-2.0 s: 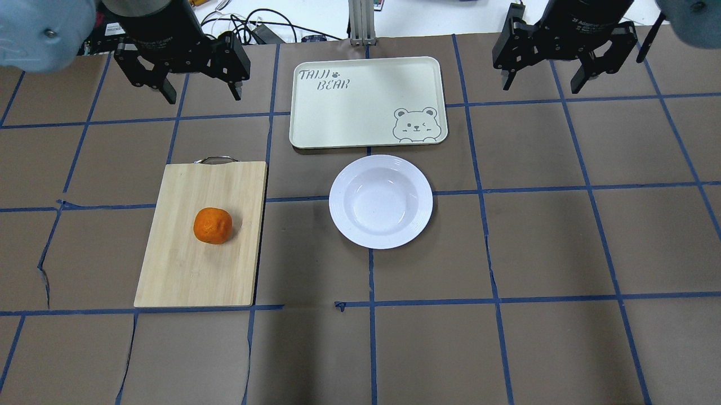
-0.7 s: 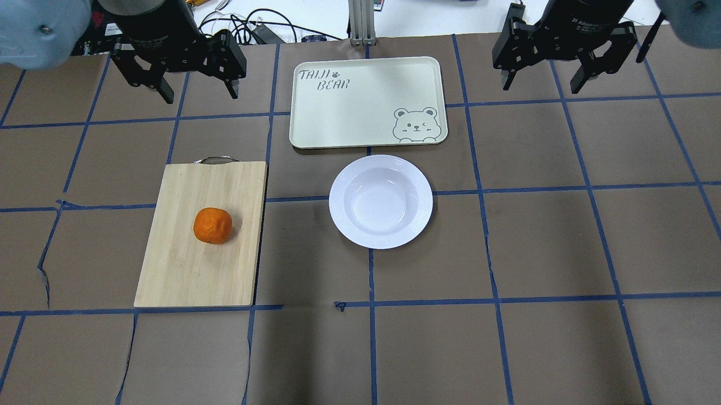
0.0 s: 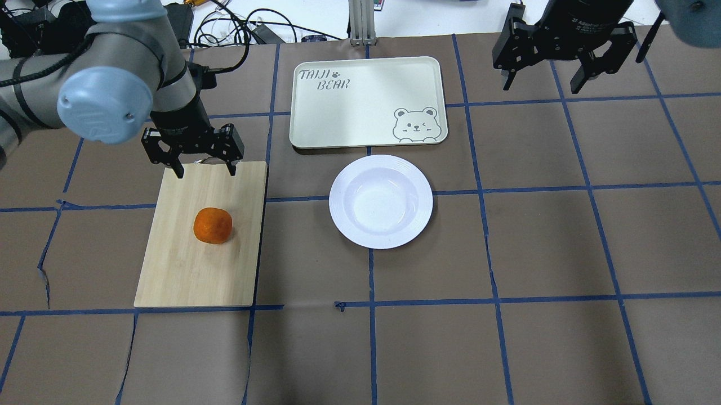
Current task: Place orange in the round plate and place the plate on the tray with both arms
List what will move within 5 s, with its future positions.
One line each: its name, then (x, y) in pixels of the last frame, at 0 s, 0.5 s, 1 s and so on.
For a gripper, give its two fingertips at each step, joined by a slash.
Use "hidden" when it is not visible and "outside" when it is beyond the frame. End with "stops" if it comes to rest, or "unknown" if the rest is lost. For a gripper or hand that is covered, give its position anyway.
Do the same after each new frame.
orange: (213, 225) (213, 225) (213, 225) (216, 214) (251, 193) (307, 190) (386, 196) (389, 196) stops
robot's left gripper: (183, 173)/(231, 170) (182, 215)/(225, 213) (193, 226)/(233, 225) (197, 216)/(230, 216) (244, 196)/(277, 189) (347, 190)/(378, 178) (371, 201)/(401, 191) (353, 189)/(392, 176) (273, 162)/(321, 155) (199, 158)/(257, 153) (181, 144)/(240, 138)
robot's right gripper: (507, 86)/(570, 89) (506, 89)/(568, 92) (506, 92)/(568, 95) (506, 92)/(568, 96) (505, 93)/(567, 97) (506, 91)/(567, 95) (506, 91)/(568, 94) (507, 89)/(569, 93) (503, 77)/(564, 83) (441, 94)/(488, 111) (437, 125)/(467, 149)

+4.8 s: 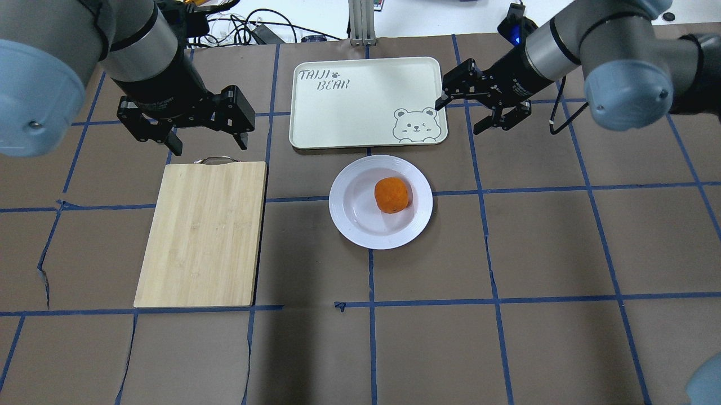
orange: (392, 195) (392, 195) (392, 195) (392, 195) (392, 195) (392, 195) (392, 195) (392, 195) (388, 193) (378, 185) (371, 157)
white round plate: (381, 201) (381, 201) (381, 201) (381, 201) (381, 201) (381, 201) (381, 201) (381, 201) (381, 199) (382, 186) (386, 155)
robot's left gripper: (183, 150)/(243, 144) (182, 137)/(241, 130) (184, 131)/(242, 124) stops
robot's right gripper: (437, 107)/(473, 129) (430, 160)/(456, 181) (420, 184)/(443, 203) (416, 191)/(438, 209) (415, 200)/(434, 215) (414, 204)/(427, 213) (414, 208)/(426, 217) (413, 210)/(424, 220) (411, 212)/(417, 217) (414, 201)/(416, 203) (418, 164)/(420, 166)

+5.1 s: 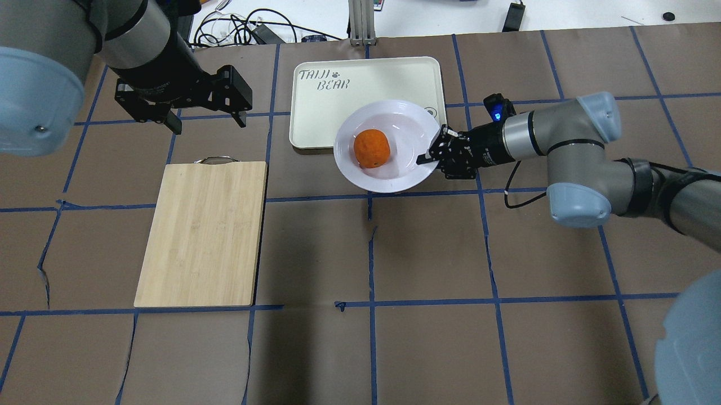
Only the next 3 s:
orange: (372, 149) (376, 112) (367, 77) (352, 89) (352, 98) stops
white round plate: (388, 146) (390, 111) (372, 79) (369, 88) (367, 93) stops
robot's right gripper: (419, 152)/(421, 155) (421, 97)/(422, 100) (399, 92)/(401, 94) (395, 99)/(397, 102) (395, 98)/(401, 107) (403, 76)/(425, 101) (439, 68)/(476, 86)

